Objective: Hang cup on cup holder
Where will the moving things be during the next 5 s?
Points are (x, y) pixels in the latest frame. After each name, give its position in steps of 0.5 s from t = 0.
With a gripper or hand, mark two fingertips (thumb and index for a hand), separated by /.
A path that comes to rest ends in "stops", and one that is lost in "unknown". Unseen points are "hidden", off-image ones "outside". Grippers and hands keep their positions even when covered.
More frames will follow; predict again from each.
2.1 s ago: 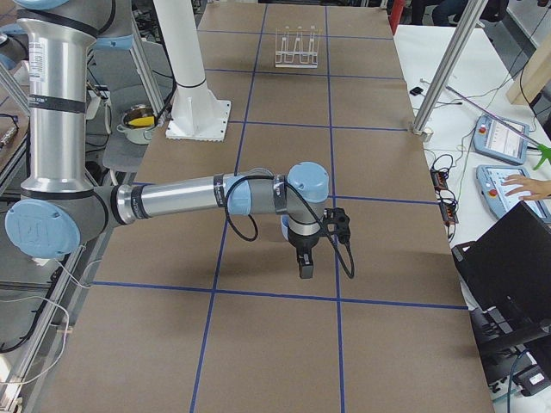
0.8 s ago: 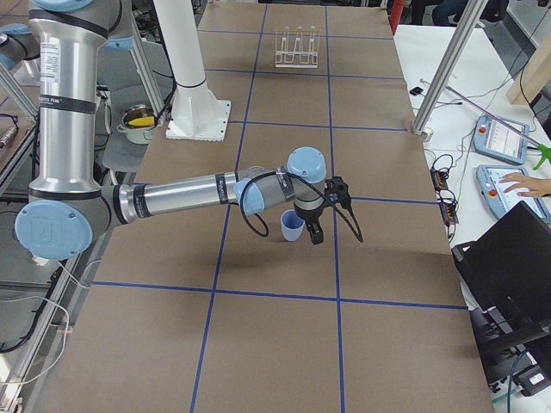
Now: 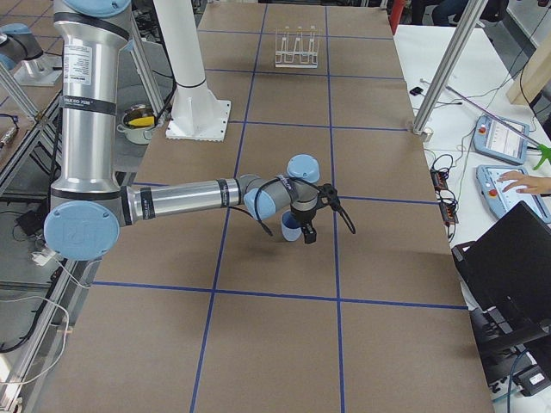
light blue cup: (292, 225) (291, 225) (294, 220) (309, 189) (321, 163) hidden hidden (287, 59) (283, 45) (279, 32) (275, 24)
human hand: (516, 191)/(502, 190) (516, 190)/(502, 190) (516, 188)/(502, 189) (518, 188)/(504, 189) (520, 192)/(506, 194) (523, 198)/(509, 200) (523, 198)/(509, 201) (523, 199)/(509, 201) outside outside outside
robot's left gripper: outside outside outside outside outside outside (317, 10)/outside (299, 18)/(302, 3) (285, 25)/(290, 7) (279, 28)/(284, 10) (274, 28)/(278, 9)
robot's right gripper: (299, 222)/(308, 242) (296, 227)/(299, 235) (298, 223)/(299, 224) (315, 196)/(315, 197) (328, 152)/(328, 153) (322, 123)/(322, 124) (310, 97)/(310, 98) (288, 70)/(288, 71) (280, 48)/(280, 49) (279, 40)/(280, 41) (277, 39)/(277, 40)

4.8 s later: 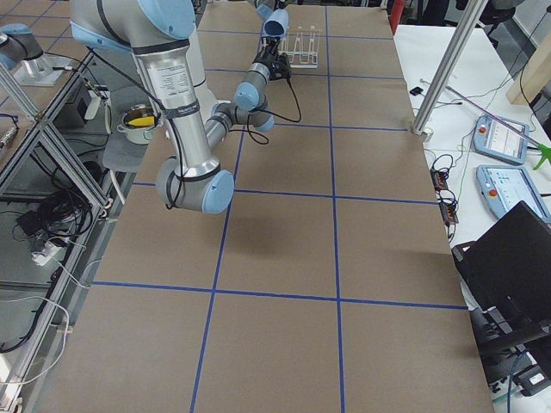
light blue cup: (276, 24) (273, 23) (271, 22) (272, 22) (277, 22) (282, 21) (293, 19) (305, 18) (318, 16) stops
robot's left gripper: (275, 28)/(280, 10) (272, 27)/(277, 8) (271, 27)/(276, 10) (271, 26)/(275, 11) (274, 24)/(277, 9) (282, 22)/(284, 7) (297, 18)/(299, 7) (310, 14)/(311, 7) (317, 13)/(317, 10) (316, 6)/(315, 9) (316, 6)/(314, 13)
robot's right gripper: (278, 39)/(278, 40) (274, 38)/(274, 39) (272, 38)/(272, 39) (270, 34)/(272, 42) (268, 32)/(275, 54) (288, 65)/(293, 89) (315, 98)/(316, 122) (328, 145)/(329, 170) (325, 193)/(329, 218) (315, 223)/(321, 248) (308, 237)/(316, 264)

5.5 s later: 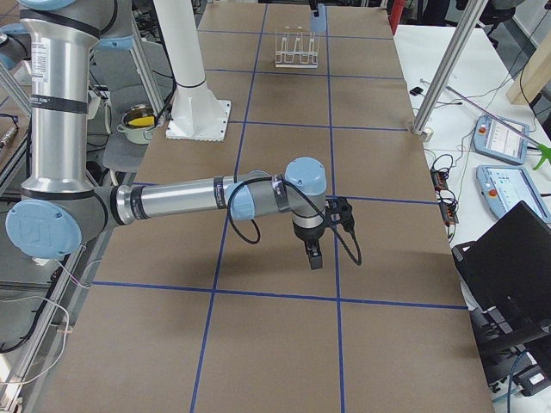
light blue cup: (318, 19) (318, 22) (318, 25) (318, 31) (316, 37) (312, 42) (310, 47) stops
robot's left gripper: (318, 11)/(316, 19) (319, 14)/(317, 22) (317, 18)/(315, 26) (317, 23)/(315, 31) (317, 30)/(315, 38) (313, 36)/(311, 44) (311, 38)/(309, 46) (313, 35)/(310, 46) (317, 25)/(313, 36) (325, 1)/(320, 11) outside
robot's right gripper: (307, 238)/(315, 265) (307, 238)/(314, 265) (307, 238)/(314, 265) (307, 238)/(314, 265) (307, 239)/(314, 266) (306, 239)/(314, 266) (306, 239)/(314, 266) (306, 238)/(313, 266) (304, 238)/(311, 266) (296, 248)/(301, 277) (295, 255)/(297, 284)

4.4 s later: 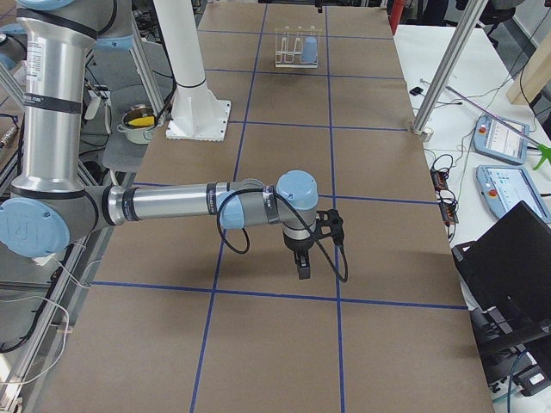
robot's left gripper: (324, 5)/(319, 15) outside outside outside outside stops
robot's right gripper: (298, 246)/(303, 274) (295, 255)/(297, 284) (297, 255)/(298, 284) (298, 254)/(299, 284) (299, 255)/(299, 284) (298, 256)/(298, 286) stops

